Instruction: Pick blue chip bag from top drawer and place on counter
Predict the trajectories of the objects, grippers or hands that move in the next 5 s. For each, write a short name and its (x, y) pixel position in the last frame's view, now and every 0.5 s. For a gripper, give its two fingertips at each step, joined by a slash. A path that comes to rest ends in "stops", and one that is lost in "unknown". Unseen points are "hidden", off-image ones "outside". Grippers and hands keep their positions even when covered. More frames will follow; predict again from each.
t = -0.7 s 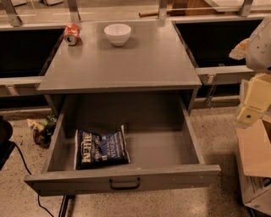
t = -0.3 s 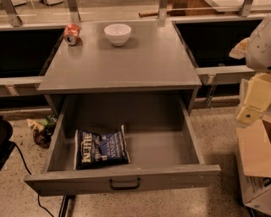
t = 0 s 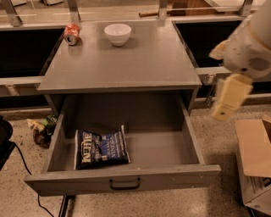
blue chip bag: (102, 148) (102, 148) (102, 148) (102, 148) (102, 148) (102, 148) (102, 148) (101, 148) (105, 142) (112, 134) (122, 126)
robot gripper: (216, 117)/(210, 55) (166, 125)/(168, 69) (148, 128)/(153, 74) (133, 148)/(137, 95) (122, 157)/(126, 108) (113, 160)/(118, 114) (107, 160)/(113, 117) (103, 157)/(106, 130) (107, 148)/(109, 131) (116, 138)/(117, 124) (126, 130)/(127, 117)

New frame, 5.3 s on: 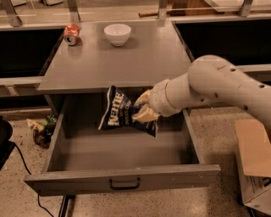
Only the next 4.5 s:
blue chip bag: (129, 112) (145, 84) (155, 62) (153, 60) (153, 50) (153, 42) (154, 43) stops
robot gripper: (133, 117)/(135, 104) (150, 90)/(154, 74) (160, 69)/(163, 53) (158, 66)/(162, 50) (157, 55)/(162, 41) (156, 48)/(162, 33) (155, 49)/(162, 32) (154, 50)/(162, 31) (154, 57)/(171, 22) (156, 57)/(174, 18)

